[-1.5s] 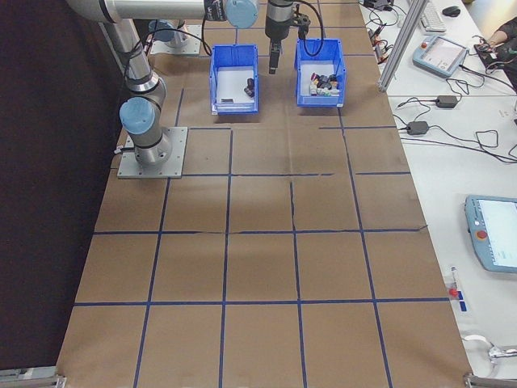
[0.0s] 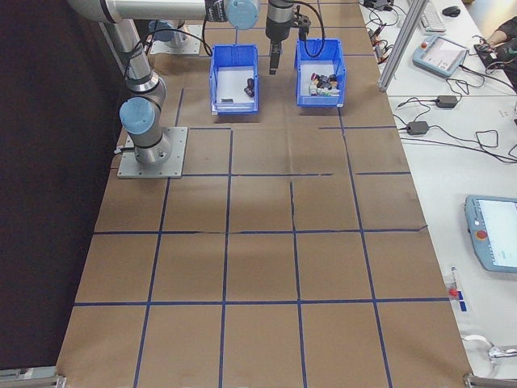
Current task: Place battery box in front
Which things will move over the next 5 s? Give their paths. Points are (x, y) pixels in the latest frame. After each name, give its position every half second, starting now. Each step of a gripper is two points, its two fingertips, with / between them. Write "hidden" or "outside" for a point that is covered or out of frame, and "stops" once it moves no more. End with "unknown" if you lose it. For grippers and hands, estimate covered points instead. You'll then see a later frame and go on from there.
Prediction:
robot's left gripper: outside outside outside outside (221, 5)/(237, 14) (205, 32)/(224, 37) (201, 47)/(221, 50) (201, 58)/(221, 60) (203, 64)/(222, 66) (212, 76)/(214, 76) (214, 76)/(214, 76)
robot's right gripper: (273, 57)/(272, 74) (273, 55)/(274, 72) (284, 54)/(290, 71) (301, 51)/(317, 65) (305, 38)/(326, 45) (290, 33)/(311, 36) (284, 43)/(304, 45) (288, 56)/(307, 56) (295, 61)/(304, 60) (302, 59)/(303, 59) (311, 53)/(311, 53)

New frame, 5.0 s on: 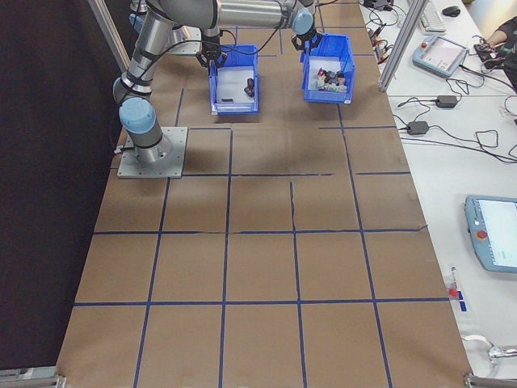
blue bin with dark batteries: (234, 78) (247, 68) (260, 58) (273, 48) (291, 56) (308, 66) (321, 74) (320, 78) stops
blue bin with colourful buttons: (328, 69) (331, 84) (334, 100) (338, 115) (324, 120) (311, 124) (299, 128) (292, 129) (276, 125) (261, 120) (254, 108)
robot's left gripper: (214, 77)/(214, 77) (217, 66)/(217, 66) (234, 52)/(234, 52) (256, 42)/(256, 42) (278, 46)/(278, 46) (294, 62)/(295, 62) (294, 74)/(305, 73) (288, 72)/(306, 71) (281, 42)/(301, 43) (266, 2)/(280, 10) outside
robot's right gripper: (310, 53)/(310, 53) (321, 53)/(321, 53) (327, 70)/(327, 70) (313, 96)/(313, 96) (286, 108)/(286, 108) (275, 110)/(275, 110) (274, 111)/(274, 111) (269, 112)/(269, 112) (254, 111)/(254, 111) (240, 105)/(240, 105) (233, 94)/(233, 94)

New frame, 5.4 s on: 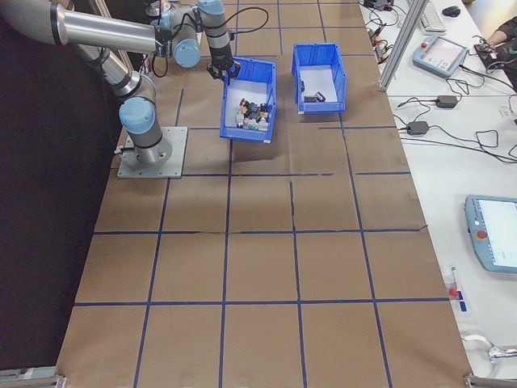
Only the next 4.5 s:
blue bin with colourful buttons: (248, 99) (247, 95) (246, 91) stops
robot's right gripper: (228, 85)/(228, 85) (226, 75)/(226, 75) (226, 72)/(227, 72) (216, 72)/(235, 70) (216, 73)/(235, 71) (220, 68)/(240, 66) (231, 63)/(252, 67) (248, 69)/(266, 78) (272, 62)/(277, 78) (283, 64)/(279, 80)

